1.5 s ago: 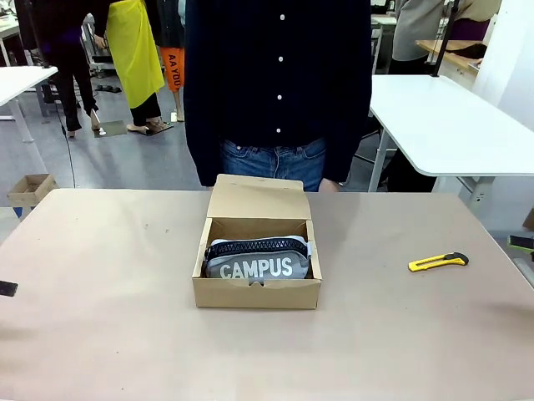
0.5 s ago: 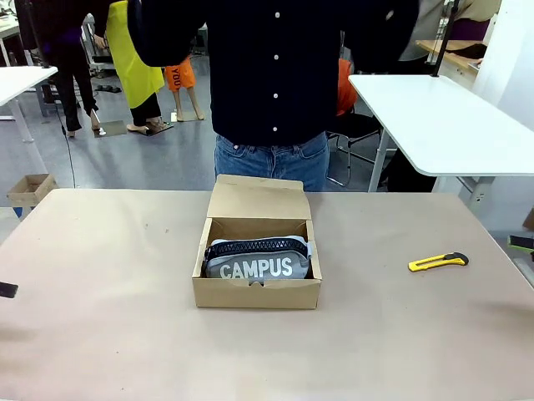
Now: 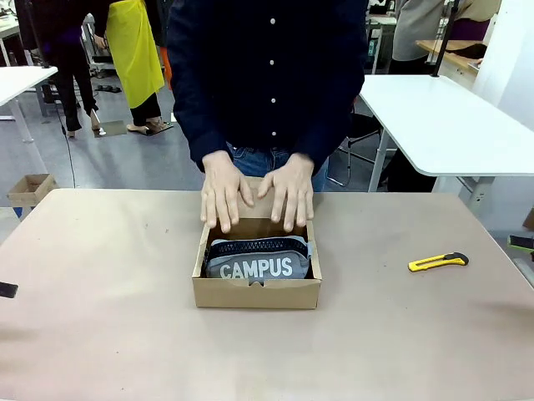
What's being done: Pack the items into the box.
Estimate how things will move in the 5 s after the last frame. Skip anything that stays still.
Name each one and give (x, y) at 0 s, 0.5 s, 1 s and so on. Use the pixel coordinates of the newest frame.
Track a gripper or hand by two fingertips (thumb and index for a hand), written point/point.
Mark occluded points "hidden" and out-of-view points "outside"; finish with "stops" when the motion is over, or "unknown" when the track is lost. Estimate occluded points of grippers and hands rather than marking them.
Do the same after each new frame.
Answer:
brown cardboard box: (257, 249) (257, 249) (257, 249) (257, 249) (257, 249) (257, 249) (257, 249) (257, 249) (257, 249) (257, 245) (257, 236)
hand on the left: (252, 206)/(235, 223) (255, 209)/(239, 227) (257, 213)/(242, 231) (257, 202)/(243, 217) (242, 172)/(234, 182) (221, 187)/(215, 197) outside outside outside outside outside
hand on the right: (259, 197)/(275, 221) (262, 201)/(277, 226) (264, 206)/(278, 231) (264, 191)/(275, 217) (284, 166)/(290, 184) (302, 183)/(308, 195) (294, 190)/(300, 203) (293, 193)/(300, 205) (296, 194)/(303, 206) (297, 195)/(305, 207) outside
robot's left gripper: outside/(13, 292) outside/(13, 292) outside/(16, 291) (78, 253)/(93, 268) (146, 259)/(155, 278) (146, 245)/(152, 265) (190, 192)/(186, 216) (208, 195)/(203, 219) (220, 194)/(217, 216) (225, 185)/(224, 205) (224, 183)/(225, 201)
robot's right gripper: (511, 240)/outside (511, 240)/outside (508, 240)/(532, 210) (416, 225)/(429, 196) (367, 230)/(372, 201) (354, 232)/(352, 203) (320, 217)/(308, 189) (305, 219)/(291, 194) (298, 223)/(287, 196) (297, 218)/(289, 193) (301, 216)/(294, 196)

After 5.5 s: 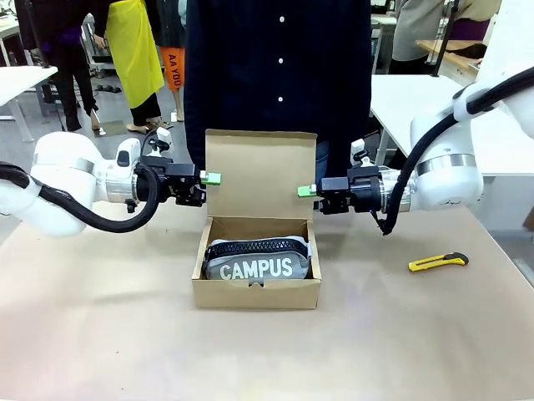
brown cardboard box: (258, 227) (258, 239) (258, 243) (258, 243) (258, 248) (258, 253) (257, 261) stops
robot's left gripper: (222, 181)/(223, 197) (215, 181)/(218, 193) (211, 186)/(215, 195) (212, 186)/(215, 195) (209, 198)/(220, 189) (202, 211)/(214, 195) (170, 232)/(193, 210) (149, 214)/(168, 192) (213, 226)/(220, 200) (225, 242)/(230, 217) (219, 267)/(228, 239)
robot's right gripper: (301, 207)/(296, 191) (303, 200)/(301, 188) (305, 203)/(303, 193) (304, 203)/(302, 193) (300, 191)/(303, 195) (304, 202)/(311, 222) (329, 209)/(340, 231) (341, 194)/(350, 214) (305, 195)/(304, 215) (294, 225)/(295, 248) (294, 230)/(297, 255)

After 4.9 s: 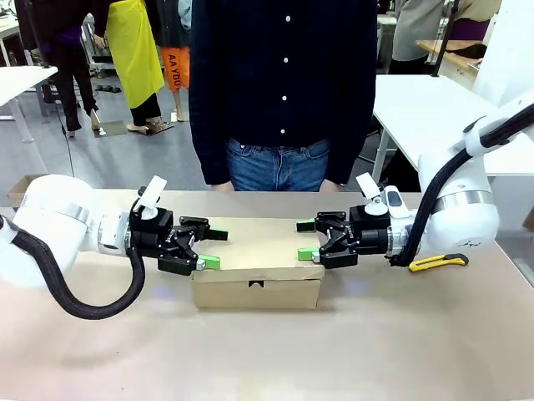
brown cardboard box: (257, 263) (257, 263) (257, 263) (257, 263) (257, 263) (257, 263) (257, 263) (262, 253) (273, 235) (281, 231) (286, 221)
gray CAMPUS pencil case: hidden hidden hidden (258, 261) (258, 261) (258, 261) (258, 261) (261, 253) (267, 241) hidden hidden
hand on the left: (234, 199)/(229, 211) (234, 199)/(228, 212) (233, 199)/(227, 212) (231, 201)/(225, 213) (228, 200)/(221, 212) (225, 194)/(218, 207) (211, 192)/(206, 211) (229, 179)/(224, 204) (260, 166)/(258, 193) (222, 182)/(235, 213) (228, 178)/(229, 208)
hand on the right: (319, 197)/(325, 209) (317, 197)/(324, 209) (316, 197)/(323, 209) (315, 198)/(322, 210) (314, 197)/(321, 209) (311, 193)/(319, 205) (326, 194)/(323, 211) (336, 212)/(320, 233) (328, 221)/(313, 243) (330, 188)/(327, 214) (328, 180)/(340, 192)
robot's left gripper: (220, 265)/(228, 237) (215, 263)/(223, 235) (183, 226)/(192, 197) (116, 206)/(126, 195) (77, 218)/(87, 219) (87, 220)/(97, 219) stops
robot's right gripper: (295, 229)/(297, 254) (295, 231)/(297, 257) (312, 212)/(315, 235) (390, 201)/(397, 197) (430, 212)/(437, 200) (425, 211)/(433, 200) stops

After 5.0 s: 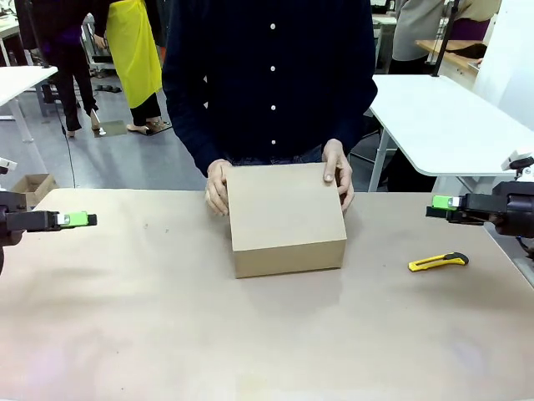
brown cardboard box: (286, 221) (285, 219) (286, 227) (287, 233) (287, 234) stops
hand on the left: (228, 178)/(229, 208) (236, 185)/(235, 206) (241, 188)/(234, 203) (244, 195)/(236, 203) (244, 199)/(237, 206) (244, 201)/(238, 207) (244, 202)/(238, 207) outside outside outside outside
hand on the right: (328, 180)/(340, 192) (333, 181)/(341, 191) (327, 191)/(337, 198) (311, 189)/(325, 199) (309, 186)/(318, 199) (312, 188)/(315, 200) (312, 192)/(315, 201) (310, 194)/(315, 204) (308, 195)/(314, 206) stops

